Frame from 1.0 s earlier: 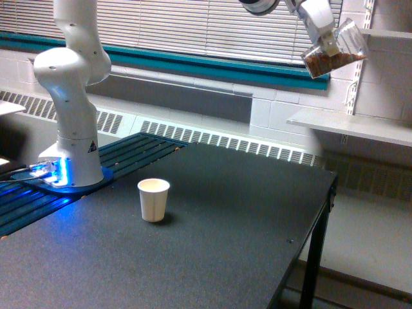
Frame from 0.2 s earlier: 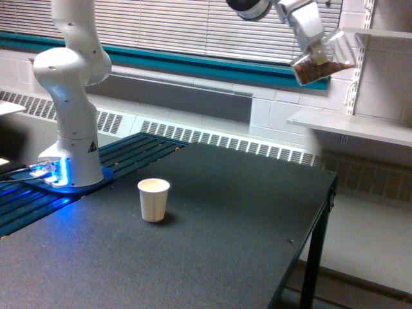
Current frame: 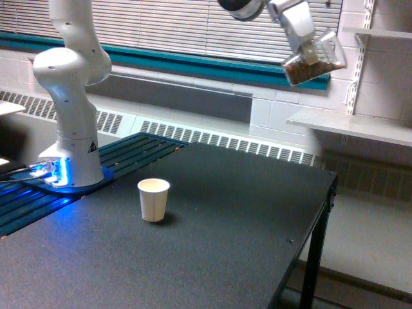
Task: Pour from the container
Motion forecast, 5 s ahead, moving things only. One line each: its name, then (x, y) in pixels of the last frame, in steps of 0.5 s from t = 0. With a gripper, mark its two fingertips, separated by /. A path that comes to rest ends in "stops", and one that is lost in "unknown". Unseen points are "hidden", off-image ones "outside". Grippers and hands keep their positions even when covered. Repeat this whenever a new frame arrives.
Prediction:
clear plastic container: (314, 60) (284, 63) (253, 72) (220, 79) (194, 88) (180, 89) (171, 86) (161, 84) (152, 86) (144, 87) (140, 91)
gripper: (311, 68)/(311, 68) (281, 71)/(281, 72) (251, 83)/(251, 84) (219, 87)/(219, 88) (193, 98)/(194, 98) (180, 98)/(181, 98) (170, 96)/(171, 96) (161, 92)/(163, 92) (151, 93)/(152, 93) (144, 95)/(146, 95) (140, 97)/(142, 97)

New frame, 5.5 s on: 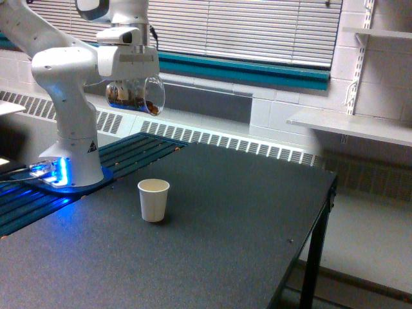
clear plastic container: (135, 94) (135, 98) (133, 104) (132, 109) (133, 110) (133, 111) (131, 111) (129, 110) (125, 110) (123, 110) (122, 110)
brown almond: hidden hidden hidden hidden hidden hidden (174, 246) (164, 254) stops
gripper: (135, 101)/(137, 100) (134, 106)/(136, 106) (132, 111)/(134, 110) (131, 114)/(133, 113) (132, 115)/(134, 115) (132, 116)/(134, 115) (130, 115)/(132, 114) (127, 113)/(129, 113) (124, 113)/(126, 113) (122, 113)/(124, 113) (120, 113)/(122, 113)

